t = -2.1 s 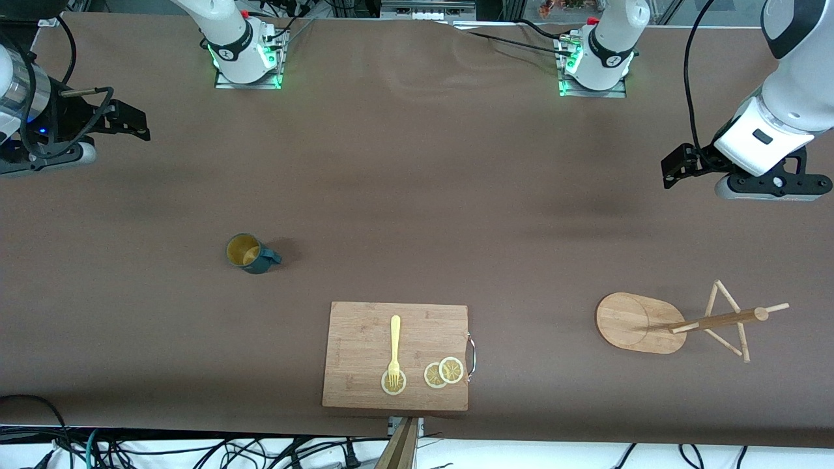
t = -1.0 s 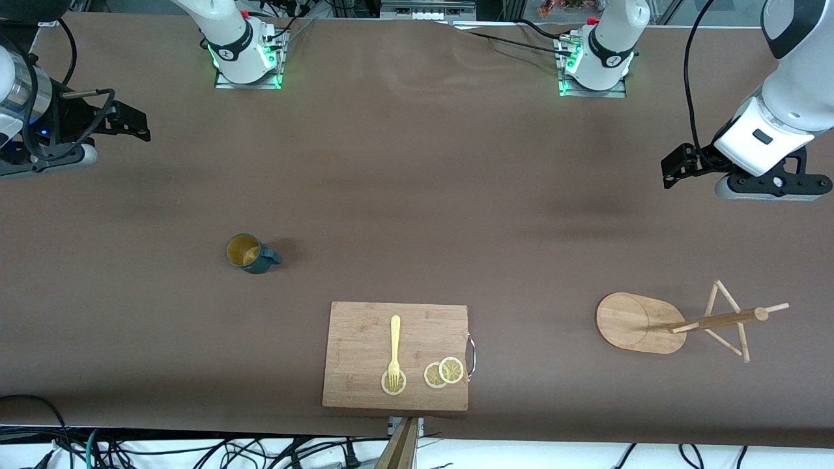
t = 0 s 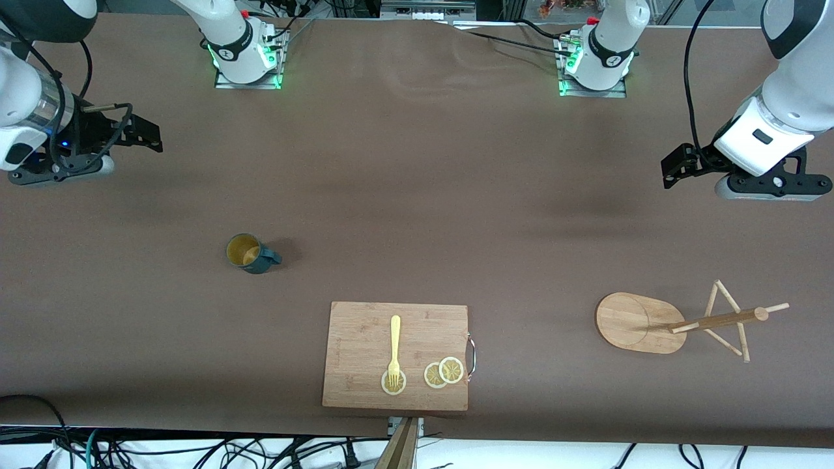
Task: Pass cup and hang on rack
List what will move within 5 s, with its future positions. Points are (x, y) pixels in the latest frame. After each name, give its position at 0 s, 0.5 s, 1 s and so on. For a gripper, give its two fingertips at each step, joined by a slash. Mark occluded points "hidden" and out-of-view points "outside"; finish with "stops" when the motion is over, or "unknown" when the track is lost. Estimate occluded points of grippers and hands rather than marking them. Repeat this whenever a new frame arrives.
teal mug with yellow interior: (252, 254) (252, 254) (252, 254) (252, 254) (254, 253) (280, 248) (373, 234) (451, 207) (469, 201) stops
robot's left gripper: (667, 183)/(719, 185) (667, 183)/(719, 185) (667, 183)/(719, 185) (667, 183)/(718, 185) (667, 183)/(718, 185) (667, 183)/(718, 185) (667, 183)/(719, 185) (667, 183)/(718, 185) (667, 183)/(718, 185) (655, 178)/(706, 181) (610, 148)/(652, 169)
robot's right gripper: (111, 156)/(159, 148) (151, 212)/(193, 205) (190, 245)/(228, 238) (201, 255)/(236, 248) (227, 254)/(237, 252) (253, 252)/(255, 252) (353, 236)/(355, 236) (428, 209)/(430, 209) (447, 202)/(449, 202) (443, 204)/(462, 204) (399, 209)/(439, 212)

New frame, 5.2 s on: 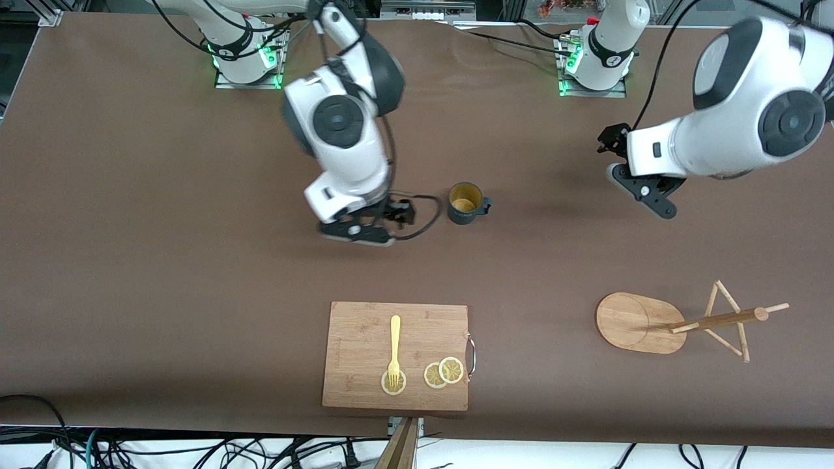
teal mug with yellow interior: (467, 203) (467, 203) (467, 203) (467, 203) (467, 203) (469, 204) (481, 206) (526, 211) (592, 217) (635, 223) (676, 234)
robot's left gripper: (603, 148)/(636, 176) (568, 195)/(576, 232) (503, 204)/(507, 238) (495, 193)/(498, 226) (485, 189)/(486, 219) (481, 199)/(481, 207) (489, 202)/(490, 210) (546, 206)/(547, 214) (606, 202)/(605, 209) (661, 201)/(657, 206) (694, 221)/(687, 223)
robot's right gripper: (359, 218)/(400, 225) (232, 197)/(276, 205) (136, 141)/(181, 143) (108, 138)/(156, 138) (96, 139)/(147, 140) (97, 128)/(148, 129) (98, 127)/(149, 127) (101, 130)/(151, 131) stops

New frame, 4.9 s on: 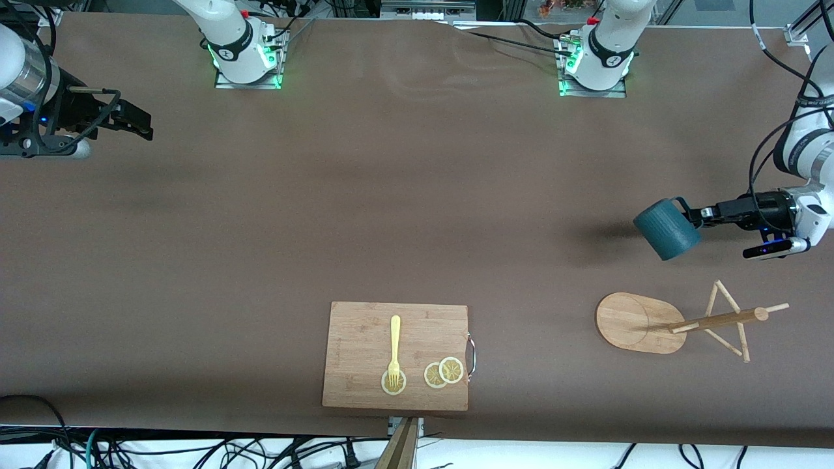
teal mug with yellow interior: (667, 228) (696, 251) (712, 267) (716, 277) (714, 281) (713, 286) stops
robot's left gripper: (686, 215)/(680, 217) (719, 238)/(711, 239) (728, 254)/(718, 255) (739, 259)/(728, 260) (753, 256)/(738, 257) (769, 248)/(726, 253) (754, 229)/(730, 238) (724, 218)/(737, 232) (661, 205)/(707, 219) (635, 209)/(690, 217) (666, 242)/(719, 239)

